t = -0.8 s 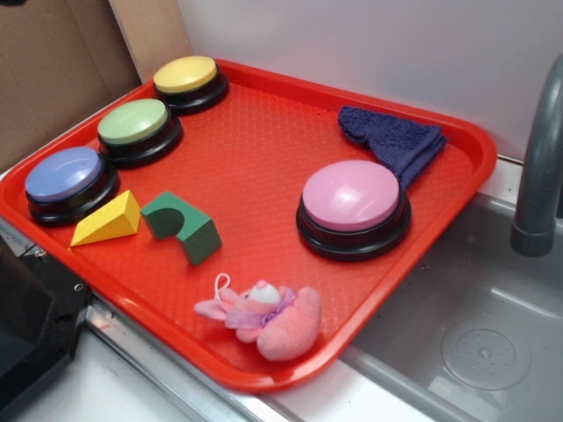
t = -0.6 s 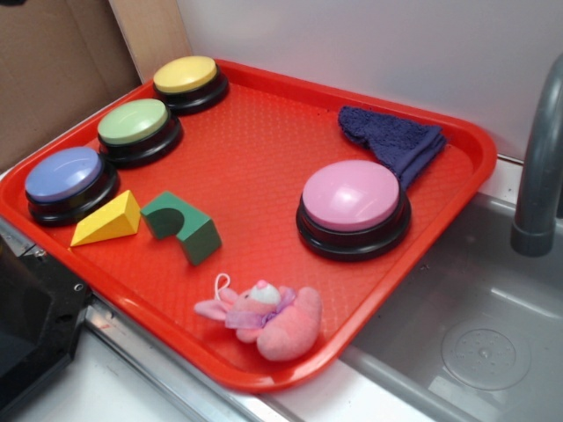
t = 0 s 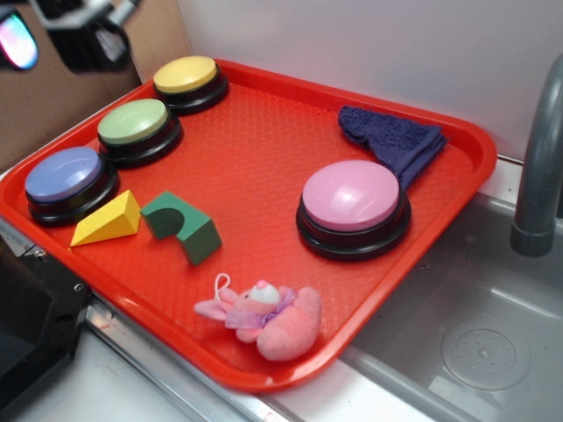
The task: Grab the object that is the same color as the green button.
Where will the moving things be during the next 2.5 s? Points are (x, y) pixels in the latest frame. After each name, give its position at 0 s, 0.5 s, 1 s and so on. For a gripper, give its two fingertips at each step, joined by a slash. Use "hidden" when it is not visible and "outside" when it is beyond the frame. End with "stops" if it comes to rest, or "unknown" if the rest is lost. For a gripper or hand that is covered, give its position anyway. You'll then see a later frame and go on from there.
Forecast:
green arch block: (182, 226) (182, 226) (179, 226) (175, 227) (161, 197) (147, 168)
robot's right gripper: (35, 68)/(106, 66) (128, 173)/(206, 162) (163, 220)/(234, 206) (164, 232)/(230, 217) (176, 231)/(209, 223) (163, 154)/(195, 154)

